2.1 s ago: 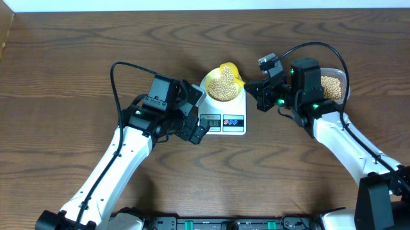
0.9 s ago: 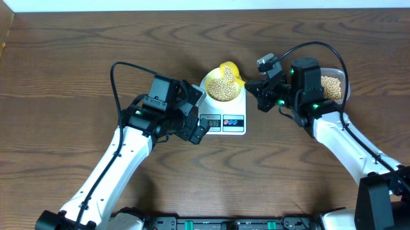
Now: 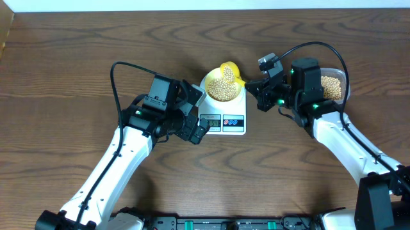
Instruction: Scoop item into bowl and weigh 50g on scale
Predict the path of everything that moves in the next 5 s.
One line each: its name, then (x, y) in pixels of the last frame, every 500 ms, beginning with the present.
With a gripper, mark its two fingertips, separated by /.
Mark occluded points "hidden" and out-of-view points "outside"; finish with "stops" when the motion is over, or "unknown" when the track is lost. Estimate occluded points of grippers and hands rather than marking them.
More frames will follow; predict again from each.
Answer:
yellow plastic scoop: (233, 73) (227, 71) (262, 63) (301, 64) (322, 72) (332, 79) (330, 77) (321, 54) (295, 24) (258, 41) (229, 72)
robot's right gripper: (247, 85)/(247, 85) (243, 82)/(243, 82) (273, 70)/(273, 70) (316, 75)/(316, 75) (328, 89)/(328, 89) (339, 91)/(339, 91) (338, 88)/(338, 88) (317, 77)/(317, 77) (317, 34)/(317, 34) (252, 76)/(252, 76) (242, 84)/(242, 84)

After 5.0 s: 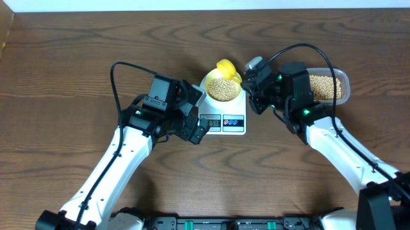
yellow plastic scoop: (229, 72) (227, 76) (226, 80) (223, 83) (223, 81) (230, 73) (244, 65) (279, 46) (307, 57) (331, 73) (340, 77)
robot's right gripper: (242, 84)/(242, 84) (239, 87)/(239, 87) (239, 92)/(239, 92) (234, 96)/(234, 96) (232, 94)/(232, 94) (243, 84)/(243, 84) (255, 79)/(255, 79) (291, 60)/(291, 60) (319, 72)/(319, 72) (337, 88)/(337, 88) (347, 91)/(347, 91)

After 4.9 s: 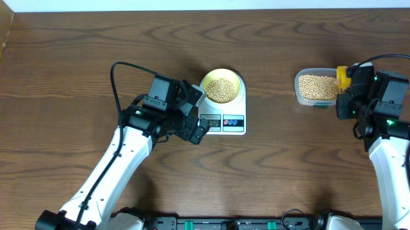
yellow plastic scoop: (343, 79) (329, 69) (312, 41) (292, 22) (253, 41) (228, 64) (226, 74) (229, 77) (229, 80) (225, 83) (222, 85)
robot's right gripper: (347, 92)/(347, 92) (332, 82)/(332, 82) (309, 40)/(309, 40) (305, 40)/(305, 40) (263, 58)/(263, 58) (240, 81)/(240, 81) (240, 85)/(240, 85) (241, 88)/(241, 88) (241, 92)/(241, 92) (234, 98)/(234, 98) (234, 98)/(234, 98)

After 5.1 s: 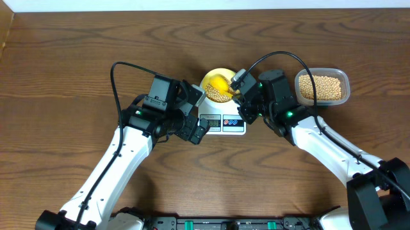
yellow plastic scoop: (222, 86) (224, 84) (225, 82) (226, 80) (227, 78) (239, 58) (254, 36) (307, 27) (314, 51) (324, 72) (320, 77)
robot's right gripper: (234, 97)/(234, 97) (237, 95)/(237, 95) (234, 101)/(234, 101) (237, 93)/(237, 93) (241, 89)/(241, 89) (250, 72)/(250, 72) (268, 54)/(268, 54) (316, 47)/(316, 47) (323, 66)/(323, 66) (331, 84)/(331, 84) (322, 88)/(322, 88)

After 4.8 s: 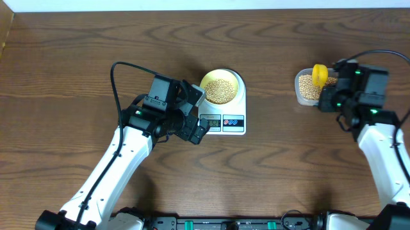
yellow plastic scoop: (320, 77) hidden (283, 41) (281, 39) (268, 38) (226, 64) (224, 74) (226, 78) (224, 81) (223, 84) (220, 85)
robot's right gripper: (324, 88)/(324, 88) (323, 86)/(323, 86) (292, 60)/(292, 60) (291, 60)/(291, 60) (277, 55)/(277, 55) (235, 80)/(235, 80) (236, 86)/(236, 86) (238, 88)/(238, 88) (240, 92)/(240, 92) (235, 96)/(235, 96) (231, 97)/(231, 97)

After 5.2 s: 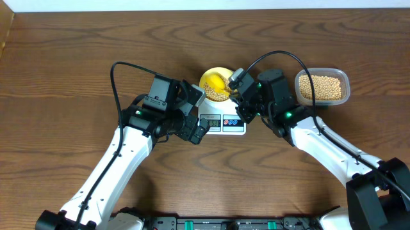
yellow plastic scoop: (218, 85) (218, 87) (220, 86) (220, 81) (227, 73) (243, 61) (276, 52) (309, 50) (317, 64) (326, 78) (331, 86)
robot's right gripper: (231, 96)/(231, 96) (231, 99)/(231, 99) (234, 97)/(234, 97) (236, 92)/(236, 92) (243, 85)/(243, 85) (257, 74)/(257, 74) (290, 61)/(290, 61) (320, 69)/(320, 69) (328, 76)/(328, 76) (333, 89)/(333, 89) (337, 96)/(337, 96)

